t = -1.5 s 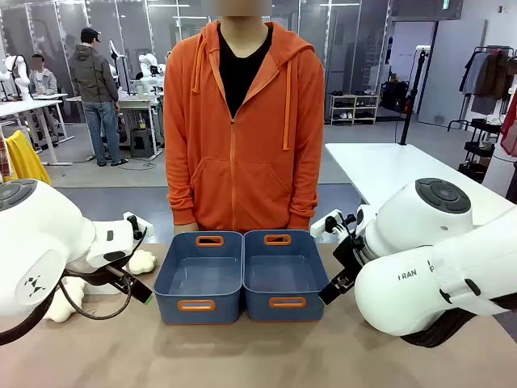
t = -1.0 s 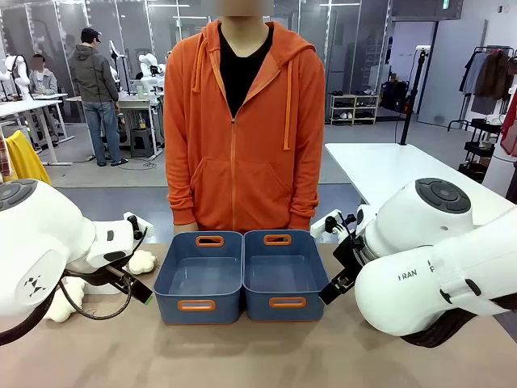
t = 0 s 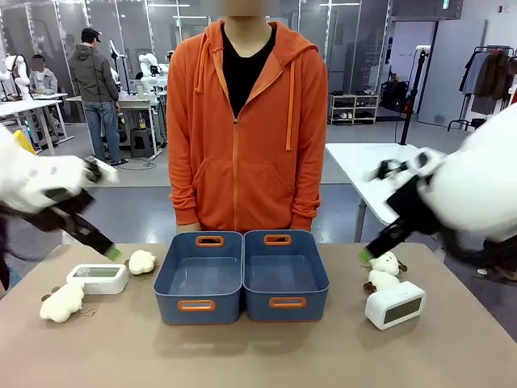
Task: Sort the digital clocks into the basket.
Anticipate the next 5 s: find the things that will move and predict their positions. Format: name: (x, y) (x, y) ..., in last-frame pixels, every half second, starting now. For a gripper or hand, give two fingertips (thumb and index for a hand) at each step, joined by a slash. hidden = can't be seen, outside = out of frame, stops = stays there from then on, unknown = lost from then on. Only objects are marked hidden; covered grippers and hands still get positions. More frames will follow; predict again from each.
white plush sheep: (141, 262) (141, 262) (141, 262) (141, 262) (151, 248) (170, 213) (276, 270) (273, 267) stops
hand on the left: (197, 245)/(191, 254) (189, 237)/(184, 246) (181, 230)/(176, 239) (153, 247)/(137, 255) (167, 243)/(152, 254) (185, 209)/(166, 217) (282, 259)/(279, 268) (275, 238)/(271, 249) (262, 236)/(258, 247) (254, 234)/(251, 245) (252, 237)/(246, 247)
hand on the right: (293, 245)/(298, 255) (292, 245)/(297, 255) (291, 245)/(296, 255) (291, 245)/(296, 255) (297, 245)/(302, 255) (310, 247)/(315, 255) (318, 242)/(324, 248) (309, 233)/(314, 240) (309, 231)/(316, 239) (311, 232)/(317, 240) (322, 236)/(327, 243)
robot's left gripper: (118, 257)/(96, 240) (31, 220)/(16, 210) (22, 214)/(6, 208) stops
robot's right gripper: (384, 240)/(361, 258) (474, 226)/(460, 243) (491, 226)/(475, 242) (490, 225)/(474, 242) (490, 225)/(474, 242) (490, 225)/(474, 242) (460, 223)/(459, 250) (415, 228)/(444, 260) (392, 260)/(416, 291) (381, 291)/(403, 320) (381, 292)/(402, 321)

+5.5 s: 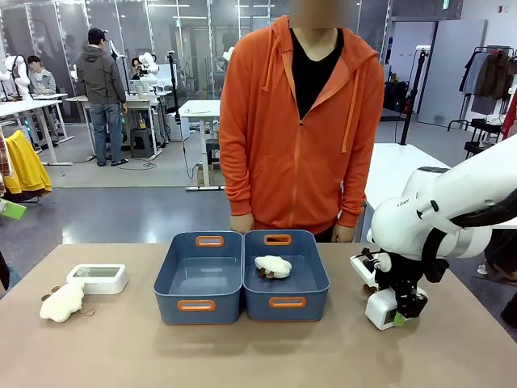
white digital clock: (396, 306) (398, 298) (354, 221) (265, 231) (216, 252) (203, 271) (196, 281) stops
white plush sheep: hidden hidden (386, 264) (386, 265) (370, 256) (337, 237) (293, 247) (291, 280) stops
hand on the left: (251, 231)/(246, 242) (258, 230)/(251, 241) (235, 230)/(229, 241) (225, 229)/(218, 240) (219, 229)/(213, 239) (217, 229)/(211, 239) (219, 229)/(212, 239) (226, 230)/(219, 240) (230, 232)/(224, 242) (212, 235)/(207, 245) (213, 238)/(209, 247)
hand on the right: (334, 240)/(339, 247) (334, 238)/(340, 245) (333, 234)/(339, 242) (358, 250)/(373, 262) (357, 249)/(372, 261) (330, 235)/(343, 244) (298, 231)/(308, 241) (330, 218)/(337, 227) (336, 234)/(340, 241) (315, 230)/(320, 237) (316, 232)/(321, 239)
robot's right gripper: (388, 312)/(393, 318) (383, 295)/(395, 309) (340, 222)/(348, 237) (234, 219)/(231, 235) (208, 246)/(203, 262) (201, 258)/(195, 282) (201, 251)/(192, 281) (201, 251)/(192, 281) (201, 251)/(192, 281) (201, 245)/(190, 275) (266, 206)/(249, 228)

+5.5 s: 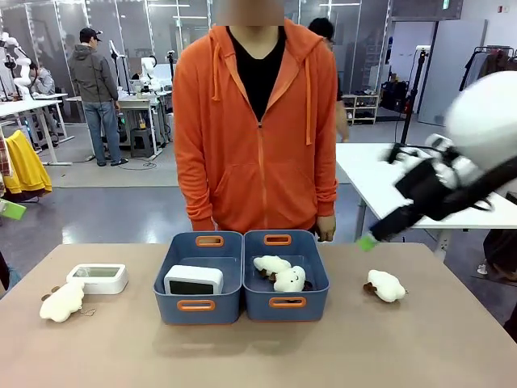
white plush sheep: (62, 302) (62, 302) (62, 302) (62, 302) (64, 301) (102, 283) (234, 235) (279, 260) (280, 266) (276, 261) (276, 261)
hand on the left: (215, 240)/(210, 250) (184, 239)/(174, 249) (153, 237)/(138, 249) (121, 247)/(99, 260) (89, 292)/(55, 308) (114, 274)/(92, 294) (238, 220)/(226, 242) (284, 246)/(275, 258) (286, 253)/(279, 263) (264, 217)/(258, 222) (204, 240)/(199, 251)
hand on the right: (317, 234)/(322, 241) (311, 238)/(316, 246) (304, 242)/(309, 251) (295, 244)/(301, 254) (283, 242)/(289, 252) (289, 241)/(295, 251) (308, 242)/(313, 250) (326, 241)/(331, 249) (329, 242)/(334, 250) (310, 238)/(316, 245) (309, 237)/(316, 244)
robot's left gripper: (21, 215)/(5, 207) (21, 215)/(5, 207) (21, 215)/(5, 207) (21, 215)/(5, 207) (21, 215)/(5, 207) (21, 215)/(5, 207) (23, 212)/(6, 200) (44, 230)/(46, 204) (66, 252)/(73, 230) (75, 265)/(84, 243) (76, 283)/(92, 260)
robot's right gripper: (383, 238)/(362, 246) (413, 259)/(393, 260) stops

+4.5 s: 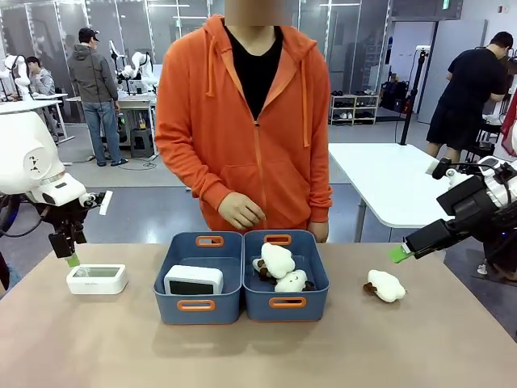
white digital clock: (98, 279) (98, 279) (98, 279) (98, 279) (98, 278) (98, 276) (103, 263) (123, 234) (174, 243) (200, 245) (211, 261)
white plush sheep: (385, 286) (385, 286) (385, 286) (384, 286) (379, 283) (373, 280) (336, 260) (285, 252) (289, 264) (292, 259) (292, 259)
hand on the left: (264, 217)/(258, 222) (204, 240)/(199, 251) (194, 242)/(187, 252) (216, 237)/(210, 248) (217, 236)/(211, 246) (219, 234)/(212, 245) (220, 236)/(213, 247) (220, 236)/(213, 247) (217, 234)/(211, 245) (201, 236)/(194, 247) (192, 238)/(186, 248)
hand on the right: (310, 238)/(316, 245) (309, 237)/(316, 244) (314, 234)/(321, 243) (342, 227)/(348, 235) (349, 253)/(360, 258) (356, 280)/(372, 281) (326, 259)/(341, 265) (276, 242)/(283, 252) (273, 241)/(288, 259) (343, 217)/(346, 226) (312, 229)/(316, 237)
robot's left gripper: (75, 265)/(84, 243) (76, 283)/(92, 260) (81, 291)/(98, 268) (91, 283)/(105, 260) (94, 286)/(107, 264) (95, 287)/(105, 270) (99, 270)/(107, 253) (122, 244)/(128, 227) (174, 250)/(177, 234) (204, 252)/(204, 236) (201, 251)/(201, 232)

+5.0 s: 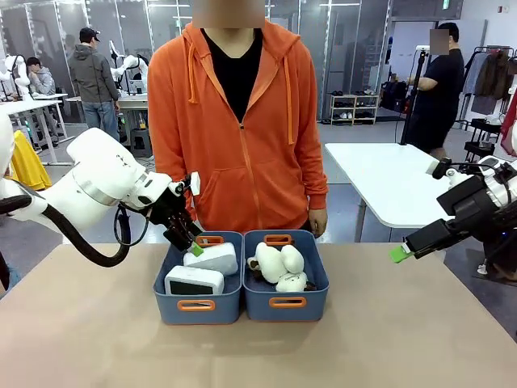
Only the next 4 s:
hand on the left: (192, 238)/(186, 248) (198, 239)/(192, 248) (214, 238)/(208, 248) (231, 235)/(224, 245) (224, 234)/(217, 244) (204, 235)/(197, 246) (201, 239)/(195, 250) stops
hand on the right: (312, 229)/(316, 237) (311, 234)/(317, 243) (315, 239)/(320, 247) (320, 243)/(325, 251) (321, 245)/(326, 253) (306, 246)/(311, 255) stops
robot's left gripper: (201, 251)/(201, 232) (195, 247)/(195, 228) (197, 249)/(197, 230) (197, 249)/(197, 230) (162, 220)/(160, 210) (93, 172)/(90, 169) (84, 195)/(79, 185) stops

